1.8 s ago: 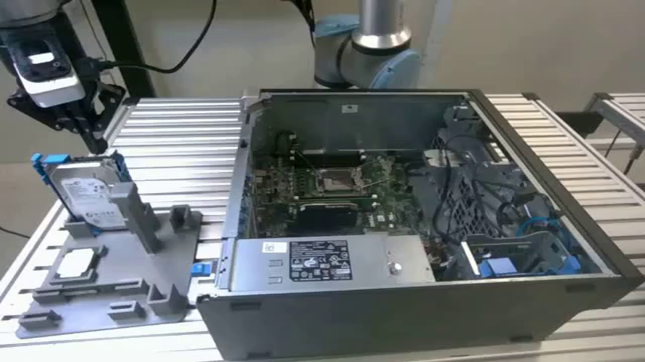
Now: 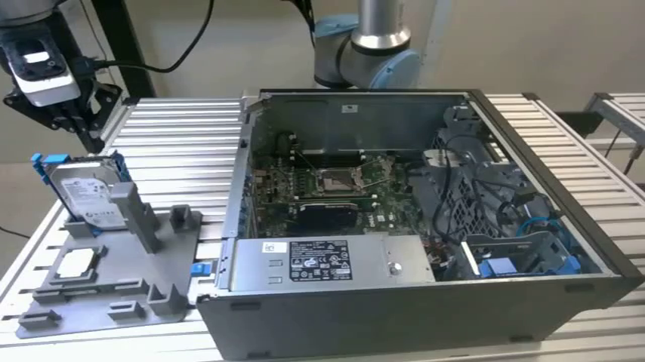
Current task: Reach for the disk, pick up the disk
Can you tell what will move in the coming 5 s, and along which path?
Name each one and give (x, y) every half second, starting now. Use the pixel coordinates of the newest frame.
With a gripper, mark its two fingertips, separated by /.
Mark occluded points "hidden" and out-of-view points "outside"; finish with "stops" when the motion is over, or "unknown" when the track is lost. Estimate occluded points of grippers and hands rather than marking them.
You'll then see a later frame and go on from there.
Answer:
black two-finger gripper: (94, 152)/(100, 150) (82, 151)/(88, 149) (68, 151)/(74, 149) (58, 152)/(66, 150) (50, 153)/(57, 151) (44, 154)/(50, 152) stops

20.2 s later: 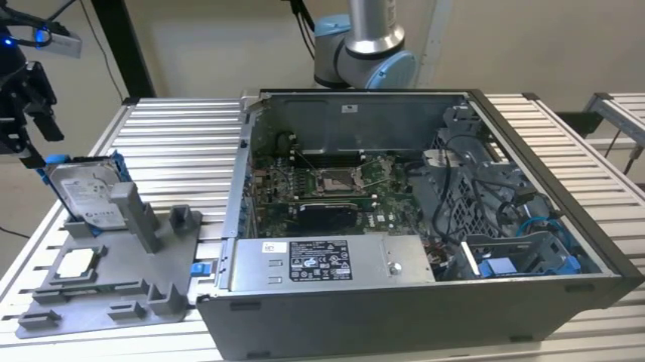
black two-finger gripper: (36, 168)/(55, 140) (38, 169)/(57, 141) (41, 171)/(60, 143) (44, 174)/(63, 146) (47, 177)/(66, 148) (50, 179)/(69, 151) (53, 182)/(72, 154) (56, 186)/(74, 157) (58, 189)/(77, 161) (61, 192)/(79, 164) (63, 195)/(81, 167)

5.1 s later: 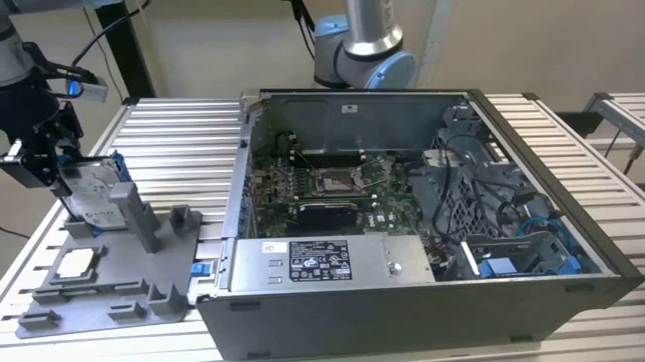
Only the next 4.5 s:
black two-finger gripper: (63, 196)/(82, 168) (66, 199)/(84, 171) (68, 202)/(86, 175) (70, 204)/(87, 177) (71, 205)/(88, 177) (72, 205)/(89, 178) (72, 205)/(89, 178) (72, 205)/(89, 178) (73, 204)/(88, 180) (76, 201)/(86, 183)

